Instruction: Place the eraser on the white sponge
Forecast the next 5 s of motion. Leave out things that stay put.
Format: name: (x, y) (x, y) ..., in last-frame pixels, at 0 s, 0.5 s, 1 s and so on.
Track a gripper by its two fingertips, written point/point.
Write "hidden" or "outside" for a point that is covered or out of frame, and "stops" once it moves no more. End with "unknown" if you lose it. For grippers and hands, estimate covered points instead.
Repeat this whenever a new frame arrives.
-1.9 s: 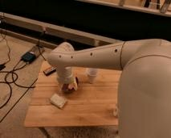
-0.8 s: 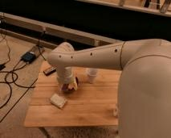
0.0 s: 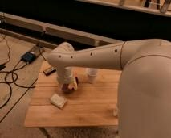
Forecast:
robot's right gripper: (61, 92)/(77, 90) (61, 92)/(77, 90) (61, 92)/(77, 90) (58, 89)/(74, 87) (51, 83)/(65, 80) (44, 79)/(58, 76) (42, 78)/(55, 74) (45, 80)/(56, 73) (50, 82)/(56, 72) (48, 82)/(52, 71) (50, 83)/(52, 71)

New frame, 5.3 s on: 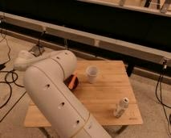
robot's right gripper: (50, 83)/(50, 70) (50, 82)/(48, 70) (51, 83)/(49, 71) (52, 81)/(47, 71) (51, 79)/(44, 71) (51, 78)/(44, 71) (50, 78)/(42, 72) (50, 78)/(42, 73) (49, 78)/(42, 74) (46, 76)/(45, 76) (46, 75)/(45, 75)

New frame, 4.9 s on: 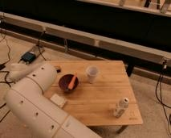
black eraser with orange label: (52, 70) (51, 69) (50, 68) (46, 69) (42, 78) (40, 88) (40, 90) stops
robot's right gripper: (46, 75)/(45, 75) (45, 74)/(44, 74) (44, 73)/(43, 73) (38, 75)/(37, 75) (33, 87)/(33, 86) (31, 97)/(30, 96) stops

